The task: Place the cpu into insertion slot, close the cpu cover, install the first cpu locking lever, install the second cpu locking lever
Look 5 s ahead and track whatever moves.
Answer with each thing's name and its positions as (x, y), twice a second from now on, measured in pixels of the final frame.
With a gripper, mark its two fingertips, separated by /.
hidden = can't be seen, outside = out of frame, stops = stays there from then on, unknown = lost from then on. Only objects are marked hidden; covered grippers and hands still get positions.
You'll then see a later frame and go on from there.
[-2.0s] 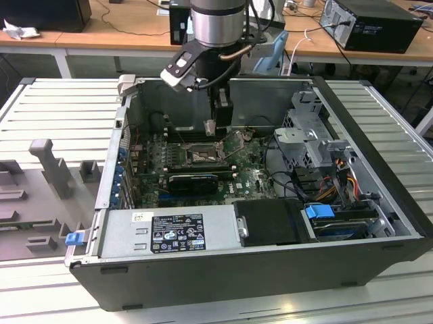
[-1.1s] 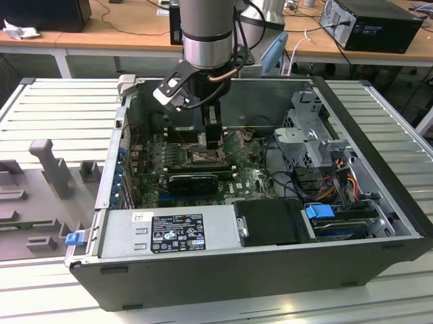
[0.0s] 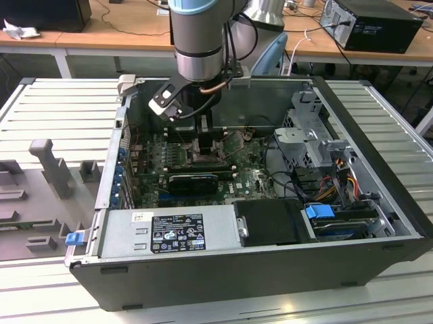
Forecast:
gripper: (205, 154)/(204, 140) (205, 157)/(203, 144) (205, 160)/(203, 146) (204, 161)/(203, 148) (204, 162)/(203, 148) (204, 162)/(203, 148) (204, 163)/(203, 145) (204, 162)/(203, 145) (204, 161)/(203, 144) (204, 161)/(203, 143) (205, 157)/(203, 141)

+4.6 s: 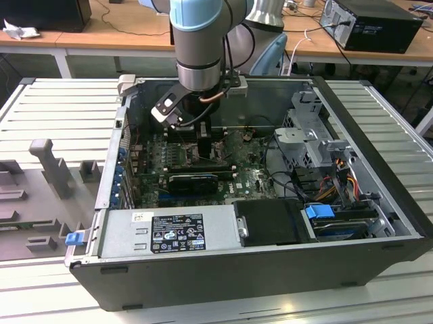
gripper: (204, 160)/(203, 142) (205, 156)/(203, 142) (205, 155)/(204, 146) (204, 152)/(204, 150) (204, 149)/(204, 148) (206, 146)/(206, 146) stops

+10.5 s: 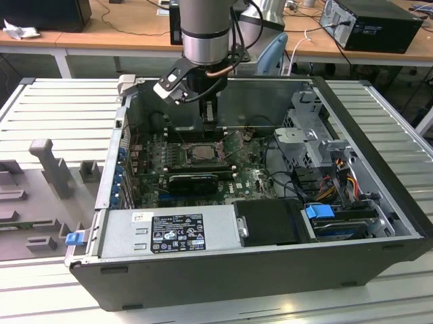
gripper: (209, 137)/(209, 137) (212, 137)/(212, 137) (212, 133)/(212, 133) (213, 130)/(213, 129) (214, 130)/(214, 129) (216, 130)/(216, 129) (218, 130)/(218, 129) stops

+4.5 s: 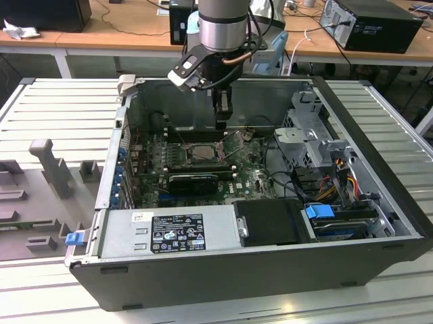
gripper: (220, 130)/(220, 129) (221, 129)/(221, 129) (221, 129)/(221, 129) (222, 129)/(222, 129) (223, 130)/(223, 129) (226, 131)/(226, 131) (228, 133)/(228, 133) (230, 135)/(230, 135) (240, 135)/(240, 135) (249, 136)/(249, 136) (252, 139)/(252, 139)

